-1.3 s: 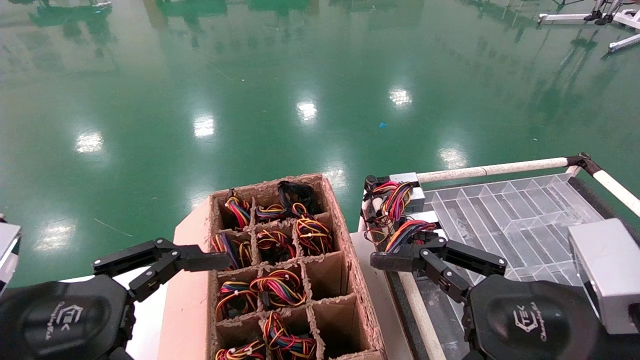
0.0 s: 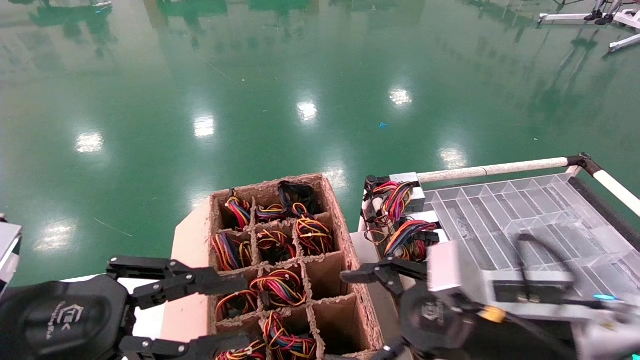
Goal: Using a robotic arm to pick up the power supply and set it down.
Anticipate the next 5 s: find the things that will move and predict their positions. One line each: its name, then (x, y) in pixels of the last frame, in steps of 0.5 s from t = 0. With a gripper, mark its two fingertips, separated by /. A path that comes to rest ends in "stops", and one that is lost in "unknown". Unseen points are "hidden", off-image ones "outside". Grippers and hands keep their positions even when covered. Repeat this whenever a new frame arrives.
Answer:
grey power supply with colorful cables: (282, 292) (282, 292) (282, 292) (282, 292) (281, 290) (283, 278) (310, 223) (429, 192) (476, 234) (448, 266) (434, 265)
left gripper: (246, 283)/(250, 339) (248, 292)/(250, 329) (249, 302)/(250, 319) (244, 280)/(248, 344) (236, 265)/(223, 358) (232, 261)/(211, 359) stops
right gripper: (341, 276)/(328, 359) (303, 273)/(300, 339) (266, 269)/(272, 318) (277, 280)/(278, 304) (283, 286)/(281, 295) (290, 250)/(288, 257) (332, 167)/(330, 174) (454, 136)/(452, 142) (496, 178)/(494, 185) (460, 221)/(459, 229) (446, 229)/(445, 237)

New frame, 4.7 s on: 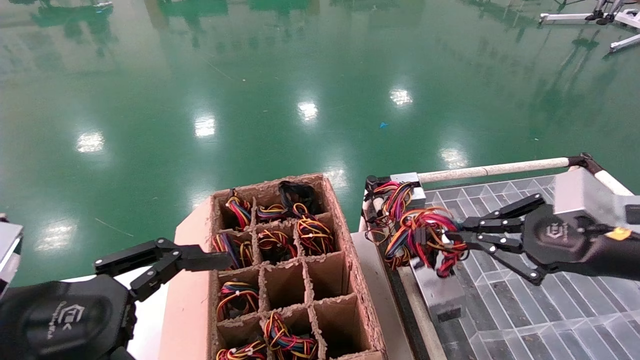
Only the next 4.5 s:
grey power supply with colorful cables: (433, 265) (435, 265) (443, 268) (445, 274) (441, 280) (440, 284) stops
right gripper: (443, 228)/(443, 236) (447, 230)/(447, 237) (459, 236)/(458, 244) (470, 223)/(464, 244) (476, 195)/(463, 236) (463, 193)/(447, 250) (437, 207)/(423, 278) (411, 221)/(399, 307) (380, 250)/(382, 343) (368, 264)/(382, 359)

